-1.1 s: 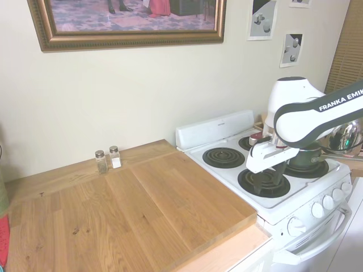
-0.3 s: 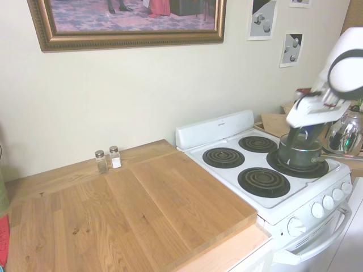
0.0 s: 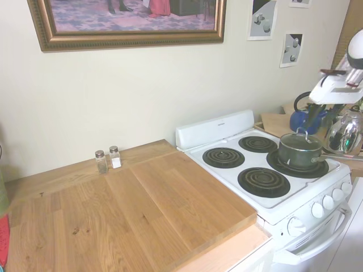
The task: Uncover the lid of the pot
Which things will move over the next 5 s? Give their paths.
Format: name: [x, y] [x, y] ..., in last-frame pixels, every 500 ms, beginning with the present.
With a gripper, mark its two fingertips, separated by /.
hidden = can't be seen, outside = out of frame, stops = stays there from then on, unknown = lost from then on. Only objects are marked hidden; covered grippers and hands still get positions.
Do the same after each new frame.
glass pot lid with metal handle: [301, 141] [301, 141] [301, 141] [301, 141] [301, 141] [302, 138] [299, 137] [285, 140] [243, 158] [209, 178] [199, 186]
robot gripper: [307, 127]/[324, 126] [308, 125]/[327, 126] [292, 130]/[313, 132] [293, 136]/[312, 136] [301, 138]/[307, 139] [305, 136]/[310, 136] [301, 133]/[306, 133] [282, 133]/[286, 131] [238, 150]/[243, 148] [204, 172]/[208, 169] [201, 182]/[204, 180]

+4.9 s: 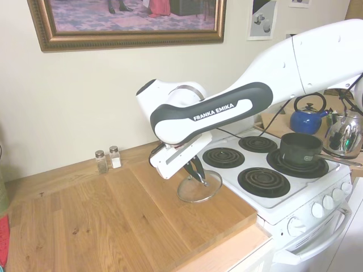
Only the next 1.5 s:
robot gripper: [201, 182]/[205, 179] [200, 184]/[204, 181] [206, 183]/[210, 180] [208, 182]/[213, 178]

